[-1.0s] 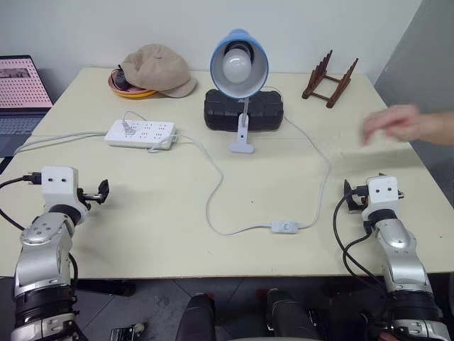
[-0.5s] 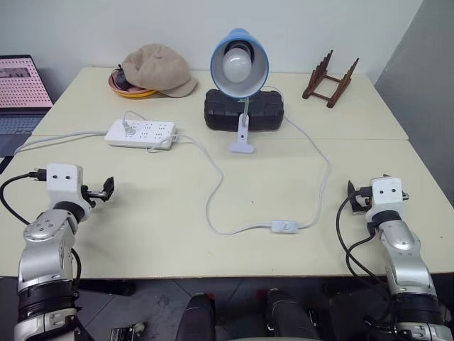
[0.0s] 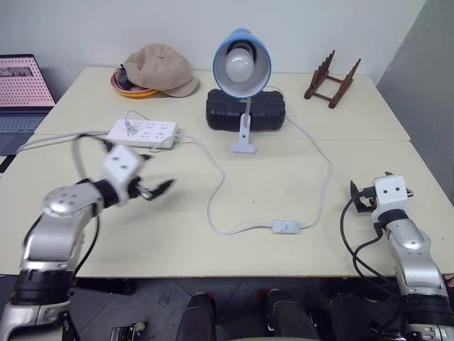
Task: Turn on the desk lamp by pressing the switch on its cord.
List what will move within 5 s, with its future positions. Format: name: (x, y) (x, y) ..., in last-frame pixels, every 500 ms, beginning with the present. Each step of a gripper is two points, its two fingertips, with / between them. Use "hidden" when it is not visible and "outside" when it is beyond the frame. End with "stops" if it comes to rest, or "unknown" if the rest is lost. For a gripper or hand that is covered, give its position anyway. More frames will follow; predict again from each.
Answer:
white inline cord switch: (286, 227) (283, 227) (282, 226) (284, 226) (284, 225) (281, 215) (272, 193) (263, 173) (260, 177) (257, 179) (256, 181)
left gripper: (174, 180)/(151, 156) (247, 223)/(248, 190) (224, 220)/(219, 185) (233, 238)/(227, 198) (240, 243)/(236, 200) (243, 237)/(238, 202) (249, 220)/(243, 205) (258, 202)/(253, 205) (259, 187)/(253, 192) (260, 178)/(254, 185) (258, 178)/(253, 185)
right gripper: (351, 180)/(385, 172) (350, 188)/(385, 180) (313, 232)/(321, 199) (294, 240)/(294, 205) (286, 238)/(285, 210) (283, 223)/(283, 206) (273, 200)/(276, 186) (264, 181)/(269, 168) (260, 185)/(264, 171) (256, 187)/(261, 173) (256, 190)/(260, 175)

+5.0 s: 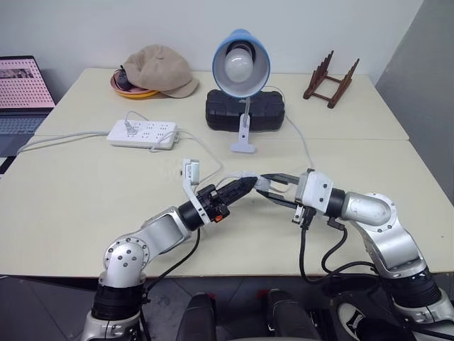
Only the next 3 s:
left gripper: (258, 178)/(253, 185) (258, 180)/(253, 185) (258, 181)/(253, 186) (259, 183)/(254, 186) (254, 186)/(245, 187) (224, 197)/(205, 187) (196, 202)/(177, 172)

